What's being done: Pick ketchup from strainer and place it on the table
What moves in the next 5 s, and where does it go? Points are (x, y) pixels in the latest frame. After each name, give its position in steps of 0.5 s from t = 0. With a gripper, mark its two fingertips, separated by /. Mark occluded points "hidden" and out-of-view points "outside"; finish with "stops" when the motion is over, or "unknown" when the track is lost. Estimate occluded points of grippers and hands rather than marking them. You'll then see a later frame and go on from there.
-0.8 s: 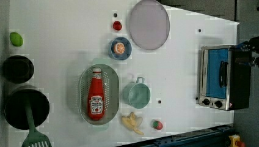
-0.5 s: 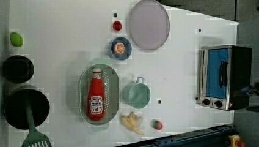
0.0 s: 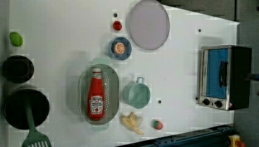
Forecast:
red ketchup bottle: (96, 96) (96, 96) (96, 96) (96, 96) (95, 95) (94, 94) (104, 95) (123, 88) (155, 68) (190, 63) (193, 70)
robot gripper: (248, 79)/(245, 76) (173, 93)/(171, 90) (118, 101)/(117, 98) (98, 102)/(97, 98) (90, 102)/(89, 99) (87, 102)/(85, 99) (97, 103)/(95, 100) (115, 97)/(112, 94) (149, 77)/(145, 74) (186, 69)/(182, 66) (190, 73)/(185, 71)

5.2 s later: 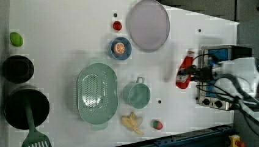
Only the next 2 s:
red ketchup bottle: (185, 71) (170, 75) stops
robot gripper: (182, 74)/(178, 72) (169, 78)/(165, 76) (203, 72)/(198, 65) (236, 67)/(231, 53) (253, 64)/(248, 47)

